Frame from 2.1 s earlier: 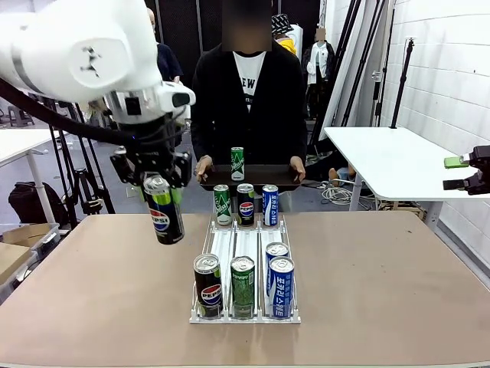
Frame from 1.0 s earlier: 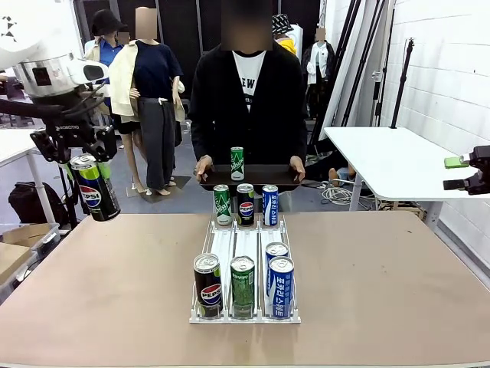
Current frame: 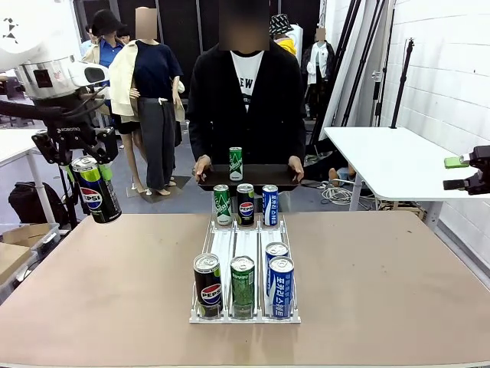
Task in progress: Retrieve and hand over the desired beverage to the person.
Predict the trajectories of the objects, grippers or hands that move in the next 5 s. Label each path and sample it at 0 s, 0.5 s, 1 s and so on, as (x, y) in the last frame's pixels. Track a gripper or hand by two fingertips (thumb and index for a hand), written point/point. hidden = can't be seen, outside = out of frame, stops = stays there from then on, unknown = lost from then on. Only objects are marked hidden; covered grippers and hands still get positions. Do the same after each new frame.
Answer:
black Pepsi can: (96, 190) (96, 190) (96, 190) (96, 190) (96, 190) (93, 182) (128, 151) (158, 136) (185, 131) (207, 134) (230, 136)
green Chilsung cider can: (236, 164) (234, 153) (233, 143) (227, 160) (223, 176) (220, 179) stops
dark brown serving tray: (248, 177) (246, 166) (247, 159) (245, 179) (243, 199) (241, 202) stops
hand on the left: (198, 173)/(197, 181) (200, 160)/(194, 169) (197, 151)/(188, 161) (182, 168)/(170, 182) (165, 186)/(161, 198) (160, 190)/(157, 200) (159, 191)/(156, 201) (159, 190)/(156, 200) (159, 188)/(156, 199) stops
hand on the right: (299, 172)/(299, 180) (298, 159)/(299, 169) (303, 148)/(308, 159) (316, 167)/(319, 179) (321, 186)/(327, 195) stops
robot's left gripper: (106, 179)/(78, 180) (106, 179)/(78, 180) (106, 179)/(78, 180) (106, 179)/(78, 180) (106, 180)/(79, 180) (103, 169)/(75, 170) (133, 132)/(105, 132) (179, 127)/(153, 124) (196, 121)/(170, 118) (220, 125)/(194, 120) (241, 127)/(216, 121)

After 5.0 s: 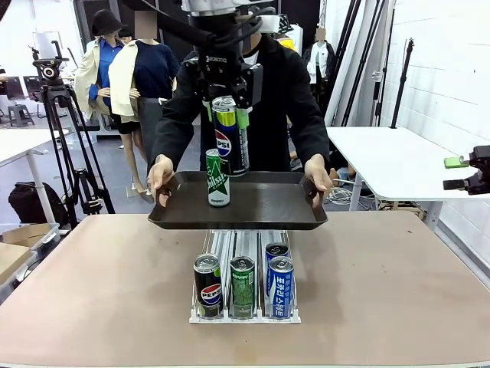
black Pepsi can: (230, 136) (248, 143) (257, 159) (260, 166) (261, 171) (262, 177) (263, 183) (263, 188) (264, 185) (264, 182) (264, 180)
robot's left gripper: (241, 127)/(216, 121) (259, 136)/(235, 127) (269, 154)/(246, 144) (273, 157)/(250, 148) (274, 165)/(252, 157) (275, 172)/(253, 164) (274, 173)/(252, 166) (280, 163)/(247, 153) (279, 138)/(244, 129) stops

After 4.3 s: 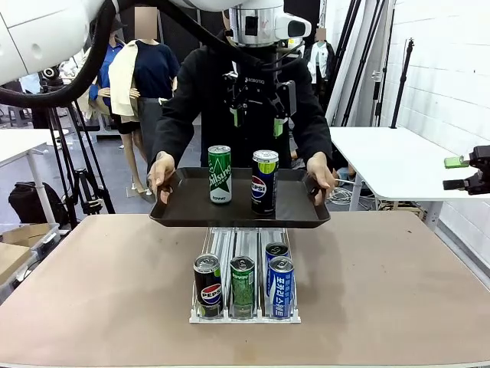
black Pepsi can: (264, 182) (264, 181) (264, 180) (263, 178) (263, 177) (263, 171) (272, 144) (302, 122) (336, 118) (364, 122) (387, 125)
green Chilsung cider can: (220, 175) (220, 173) (220, 172) (220, 170) (220, 169) (222, 163) (233, 140) (268, 121) (311, 119) (352, 123) (385, 127)
dark brown serving tray: (240, 198) (240, 196) (240, 195) (240, 193) (240, 192) (240, 186) (251, 161) (283, 139) (321, 134) (357, 136) (385, 138)
hand on the left: (158, 183)/(155, 195) (159, 182)/(155, 193) (159, 181)/(156, 192) (159, 180)/(156, 190) (159, 178)/(156, 189) (162, 172)/(159, 183) (176, 149)/(177, 160) (218, 133)/(225, 144) (280, 134)/(286, 144) (345, 140)/(345, 149) (391, 147)/(386, 156)
hand on the right: (324, 186)/(328, 195) (324, 184)/(328, 193) (324, 182)/(328, 191) (324, 181)/(328, 190) (323, 180)/(327, 189) (321, 174)/(325, 183) (322, 151)/(325, 161) (335, 129)/(339, 138) (348, 123)/(352, 131) (357, 125)/(360, 131) (362, 127)/(364, 131)
robot's left gripper: (277, 135)/(241, 126) (278, 137)/(242, 128) (278, 137)/(242, 128) (278, 137)/(242, 128) (278, 135)/(242, 127) (253, 120)/(215, 125) (173, 106)/(137, 123) (108, 105)/(76, 131) (88, 126)/(72, 154) (67, 136)/(63, 167) (61, 153)/(63, 184)

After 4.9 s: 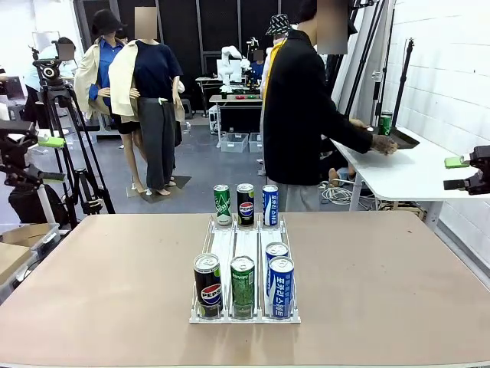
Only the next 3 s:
black Pepsi can: (387, 124) (390, 129) (394, 133) (397, 137) stops
green Chilsung cider can: (384, 126) (388, 131) (392, 135) (396, 140) stops
dark brown serving tray: (385, 137) (387, 141) (389, 145) (390, 149) stops
hand on the left: (396, 145)/(391, 153) (370, 157)/(365, 165) (344, 168)/(339, 176) (318, 180)/(313, 187) (291, 192)/(285, 198) (306, 192)/(302, 198) (312, 193)/(307, 199)
hand on the right: (364, 127)/(367, 130) (352, 129)/(353, 133) (340, 132)/(339, 136) (328, 134)/(325, 140) outside outside outside
robot's left gripper: (62, 148)/(64, 179) (60, 166)/(62, 198) (62, 175)/(64, 208) stops

